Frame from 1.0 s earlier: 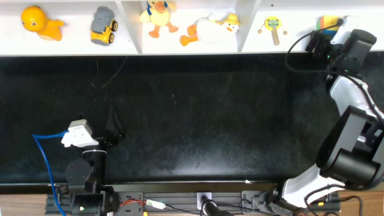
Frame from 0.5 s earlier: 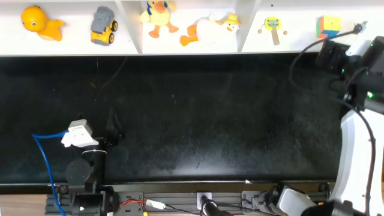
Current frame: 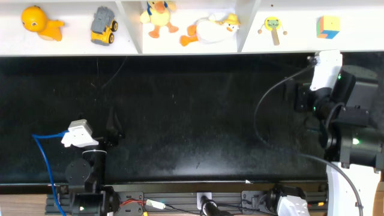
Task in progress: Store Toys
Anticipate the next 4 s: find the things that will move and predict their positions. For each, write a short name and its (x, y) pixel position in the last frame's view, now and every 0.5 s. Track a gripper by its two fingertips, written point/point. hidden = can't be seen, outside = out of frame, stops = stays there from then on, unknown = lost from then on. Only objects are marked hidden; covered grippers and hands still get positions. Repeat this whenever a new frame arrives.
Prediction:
robot's right gripper: (285, 82)/(323, 77) (280, 93)/(316, 88) (279, 93)/(315, 87) (266, 100)/(306, 87) (247, 116)/(280, 106) (252, 112)/(283, 108) stops

